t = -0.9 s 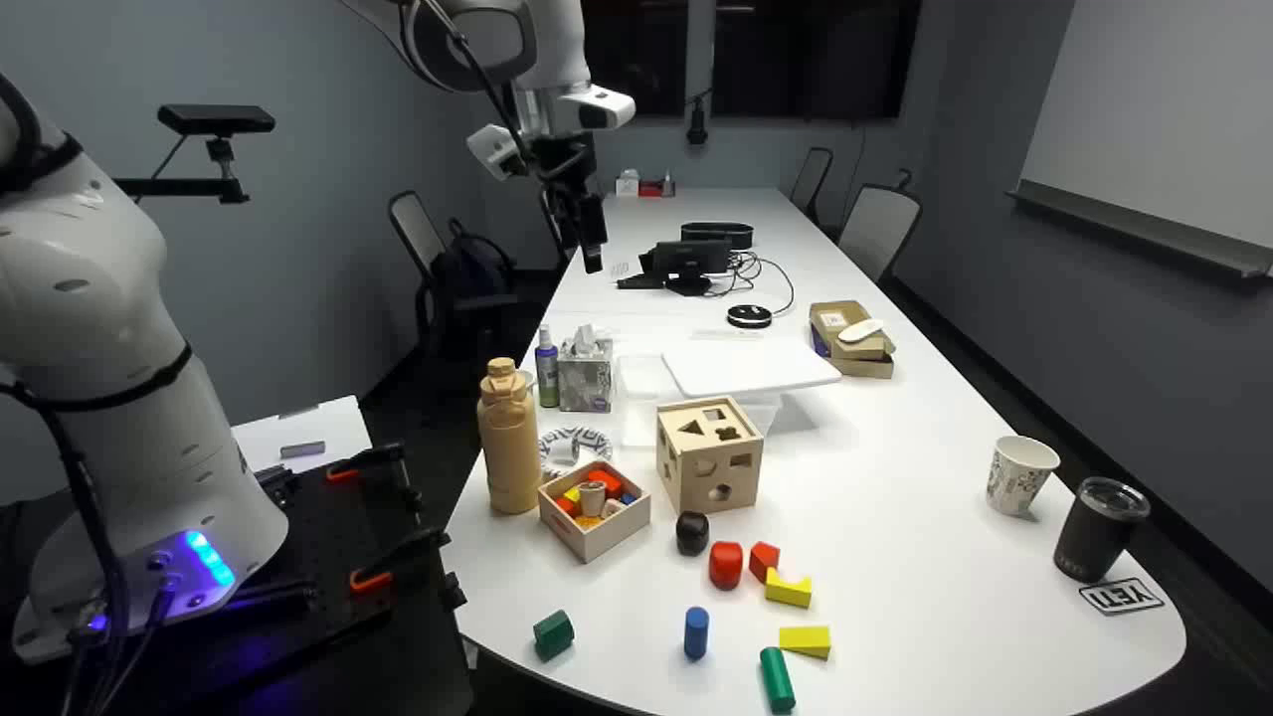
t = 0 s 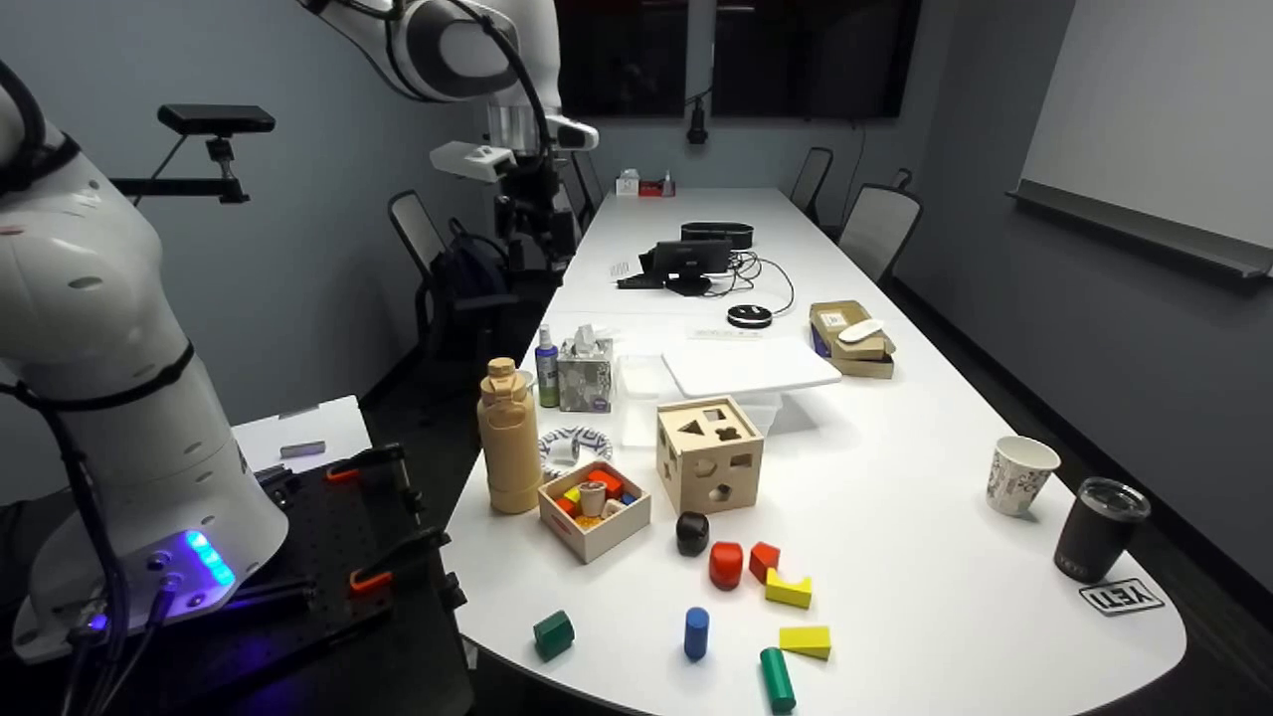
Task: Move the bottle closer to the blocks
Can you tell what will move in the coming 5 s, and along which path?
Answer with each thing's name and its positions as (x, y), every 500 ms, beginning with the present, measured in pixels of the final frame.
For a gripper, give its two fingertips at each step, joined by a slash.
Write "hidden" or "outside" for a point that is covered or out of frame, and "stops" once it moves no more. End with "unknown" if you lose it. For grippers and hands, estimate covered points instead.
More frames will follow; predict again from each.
tan water bottle: (509, 438) (509, 438) (509, 438) (509, 438) (509, 438) (509, 438) (509, 438) (509, 438) (509, 434) (510, 423) (519, 382)
gripper: (557, 285)/(521, 270) (537, 316)/(485, 307) (522, 352)/(460, 348) (530, 366)/(471, 370) (536, 366)/(480, 371) (532, 374)/(477, 377) (535, 380)/(480, 383) (530, 390)/(480, 392) (529, 391)/(486, 393) (530, 378)/(487, 375) (536, 337)/(493, 334)

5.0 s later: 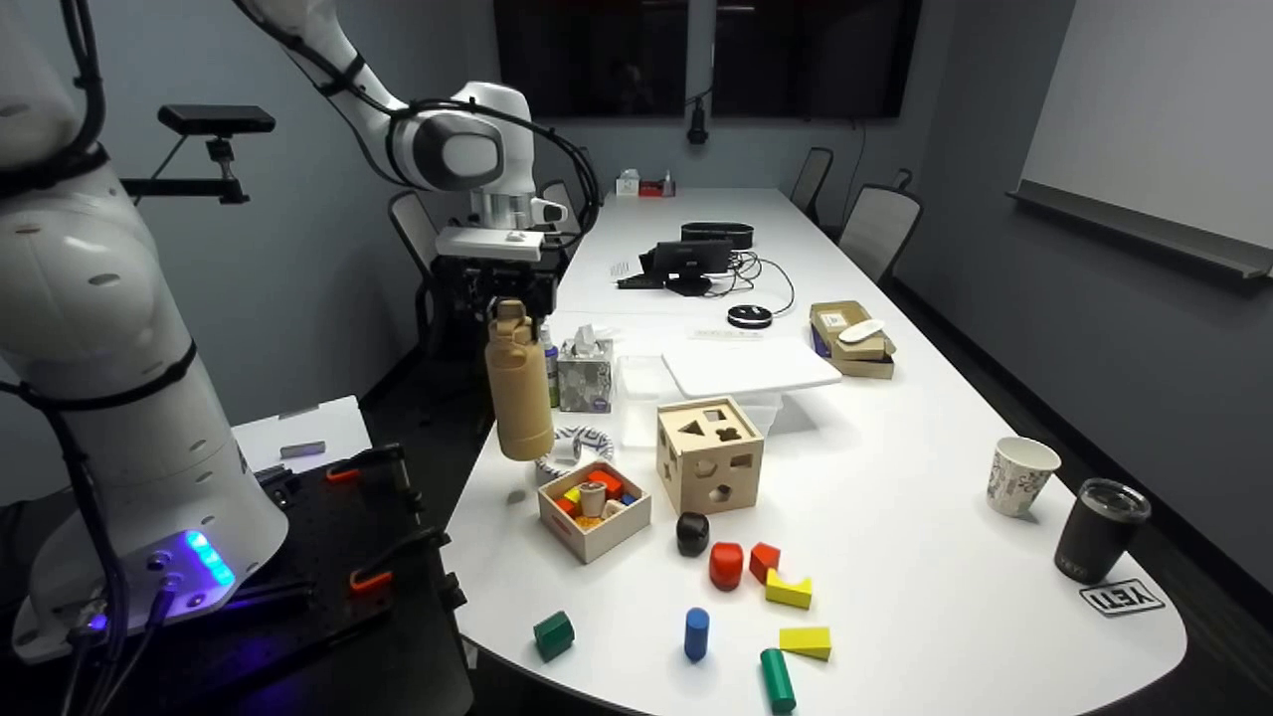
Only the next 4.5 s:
tan water bottle: (519, 382) (564, 378) (602, 389) (629, 433) (651, 473) (668, 505) stops
gripper: (536, 337)/(493, 334) (572, 305)/(532, 301) (617, 336)/(581, 323) (650, 377)/(617, 357) (668, 428)/(637, 404) (688, 468)/(660, 439) (696, 469)/(666, 439) (708, 448)/(671, 417) (685, 368)/(645, 347) (650, 331)/(610, 314)

